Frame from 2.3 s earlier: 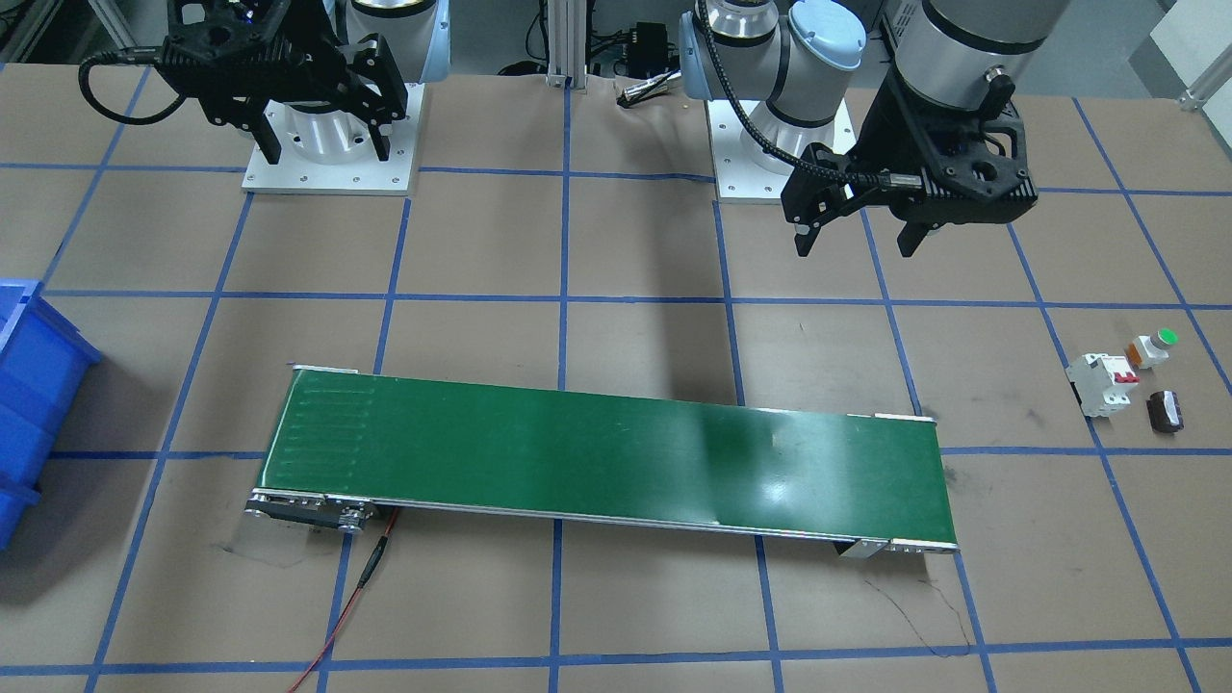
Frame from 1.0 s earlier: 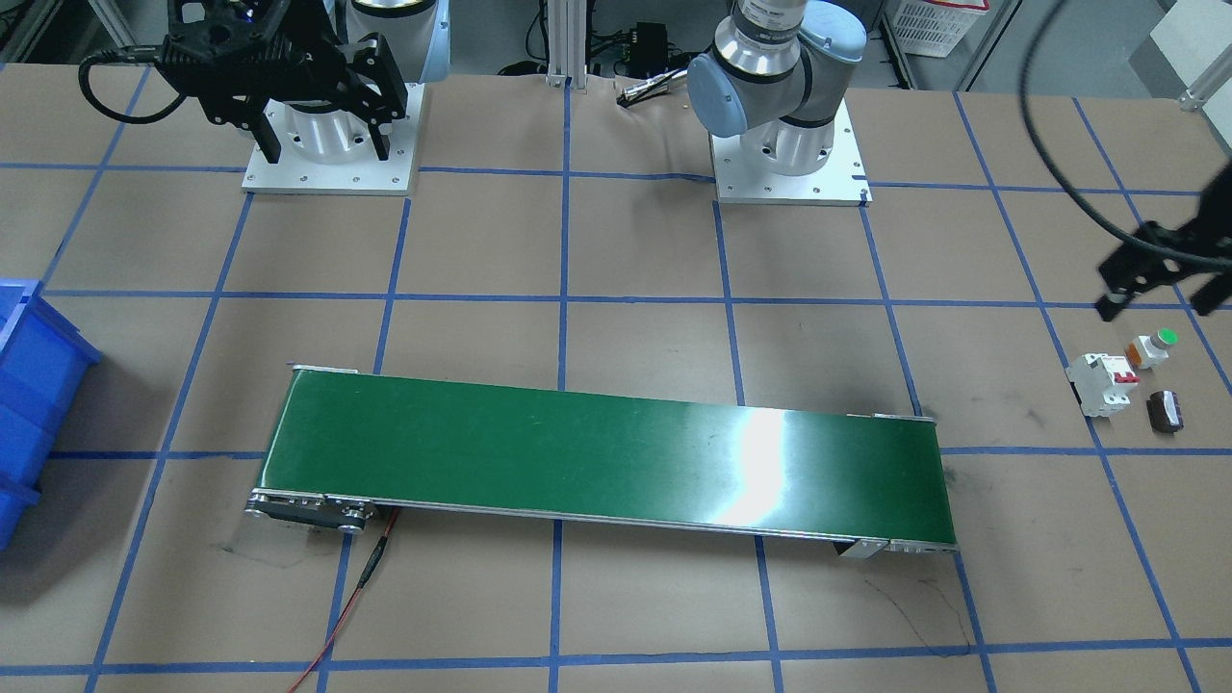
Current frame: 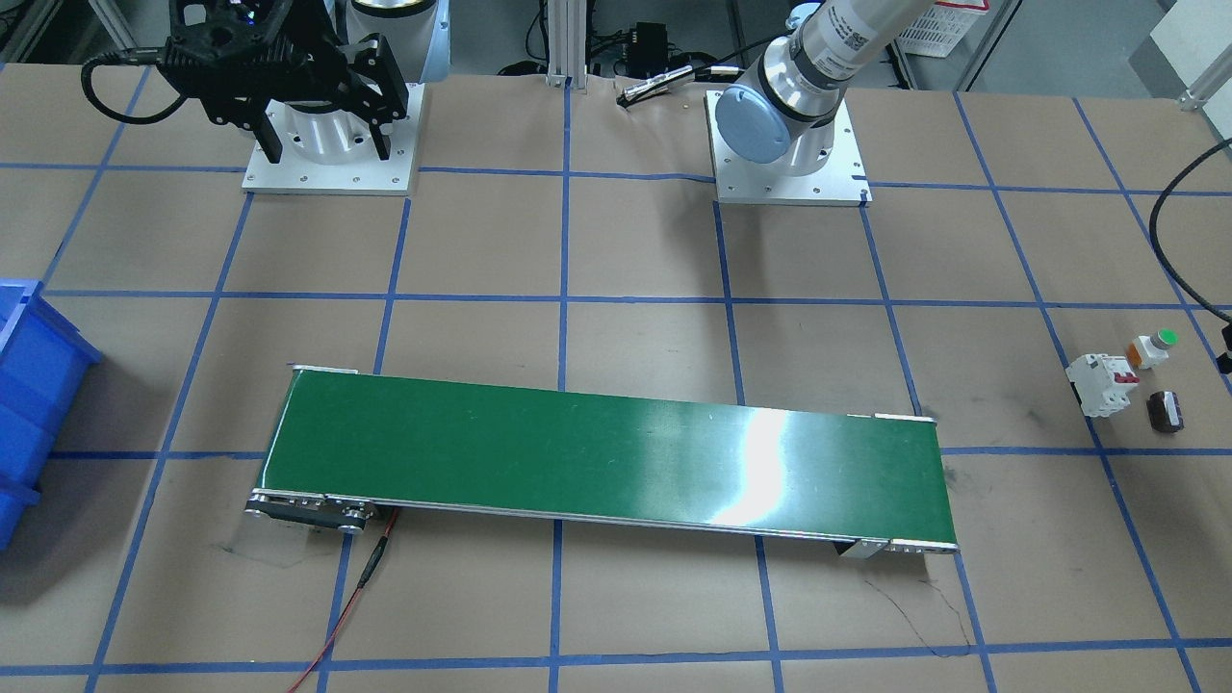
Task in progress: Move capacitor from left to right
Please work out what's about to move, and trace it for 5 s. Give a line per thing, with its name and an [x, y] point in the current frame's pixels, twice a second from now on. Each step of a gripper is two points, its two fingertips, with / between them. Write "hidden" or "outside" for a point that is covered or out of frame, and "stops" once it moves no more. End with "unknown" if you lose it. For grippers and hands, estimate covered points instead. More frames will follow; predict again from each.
dark cylindrical capacitor: [1165, 410] [1165, 410] [1165, 410] [1165, 410] [1187, 396] [1197, 387] [1182, 385] hidden hidden hidden hidden
robot's left gripper: outside/[1220, 372] outside/[1179, 395] [1217, 423]/[1156, 408] [1183, 421]/[1130, 407] [1175, 406]/[1152, 401] [1223, 369]/[1197, 366] [1222, 346]/[1194, 346] [1087, 420]/[1058, 420] [971, 453]/[943, 453] [931, 466]/[904, 465] [921, 478]/[893, 477]

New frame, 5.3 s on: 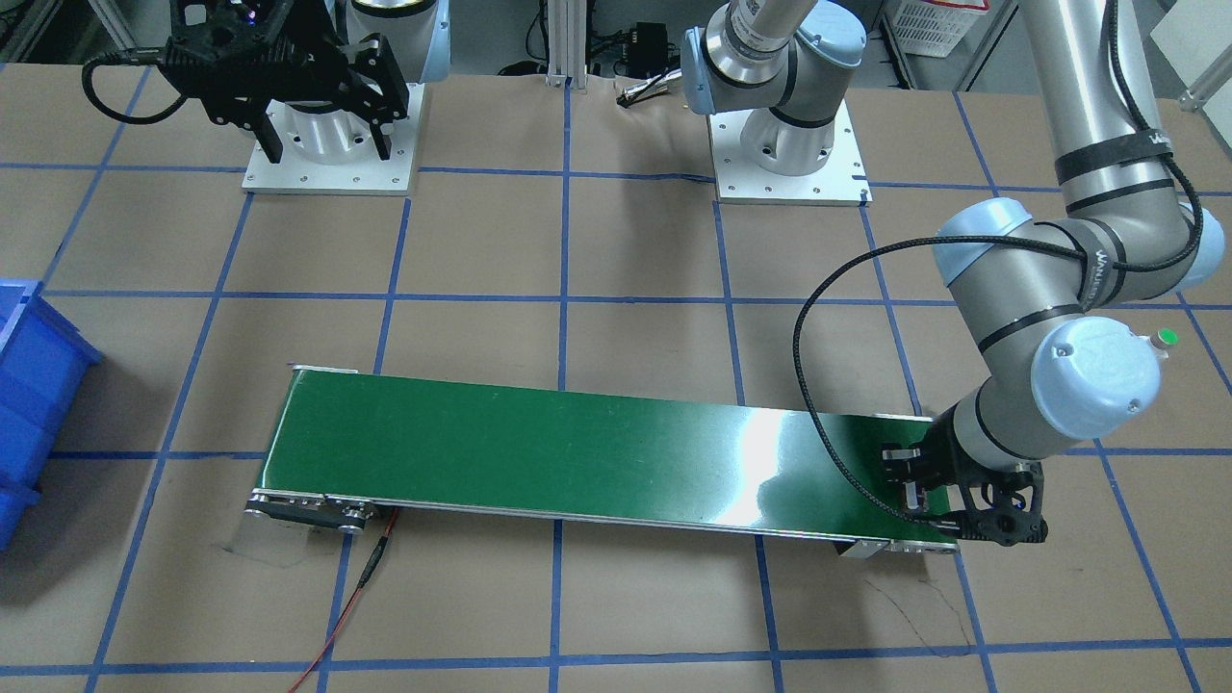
dark cylindrical capacitor: [916, 495] [868, 491] [819, 487] [780, 484] [741, 481] [704, 478] [670, 475] [636, 472] [602, 468] [568, 466] [535, 464]
robot's left gripper: [918, 487]/[879, 486] [916, 451]/[836, 452] [921, 345]/[824, 343] [926, 298]/[824, 296] [913, 272]/[814, 269] [906, 260]/[808, 257] stops
robot's right gripper: [383, 161]/[284, 165] [386, 179]/[286, 184] [404, 307]/[311, 313] [419, 395]/[336, 399] [428, 432]/[349, 436] [415, 449]/[342, 454] [419, 446]/[350, 453] [419, 445]/[349, 452] [420, 444]/[351, 451] [421, 444]/[352, 449] [431, 441]/[363, 444]

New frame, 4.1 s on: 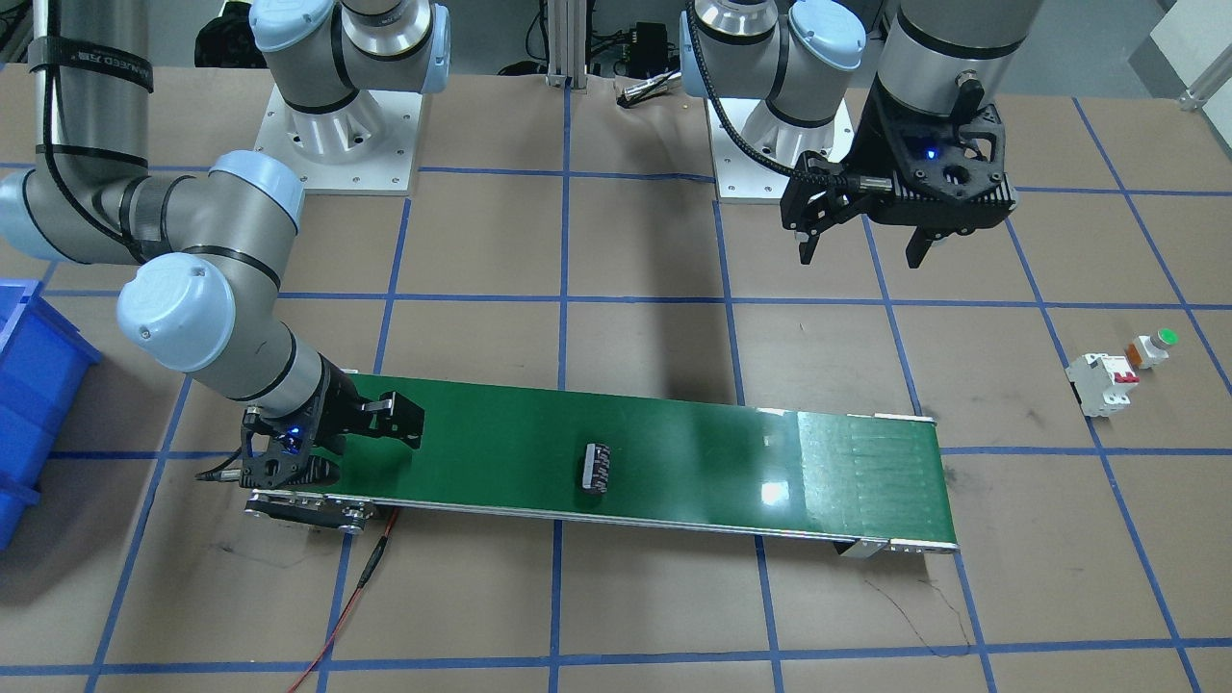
dark cylindrical capacitor: [597, 468] [563, 466] [530, 464] [493, 461] [446, 458] [357, 451] [178, 436] [15, 422] hidden hidden hidden
robot's right gripper: [420, 444]/[351, 451] [422, 444]/[353, 448] [434, 441]/[365, 443] [457, 436]/[389, 437] [471, 436]/[404, 436] [430, 444]/[393, 444] [303, 453]/[271, 452] [29, 410]/outside outside outside outside

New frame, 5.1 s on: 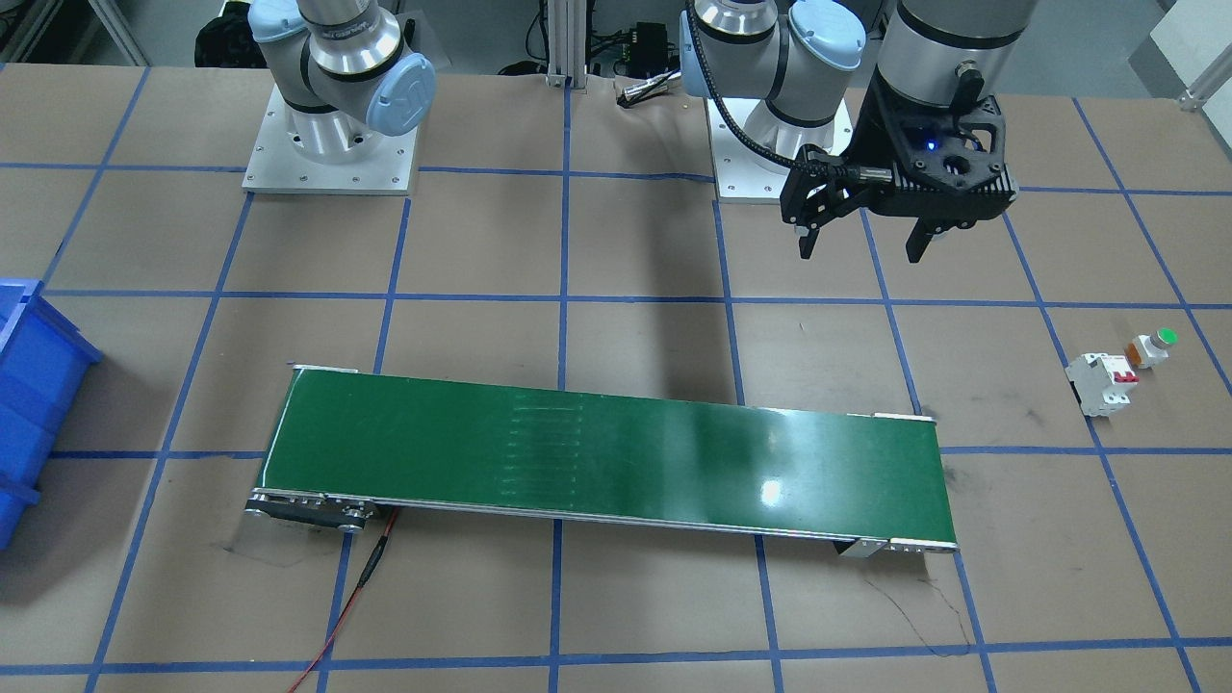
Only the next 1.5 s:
robot's right gripper: outside [127, 224]/[17, 238] [289, 159]/[180, 171] [325, 180]/[216, 190]

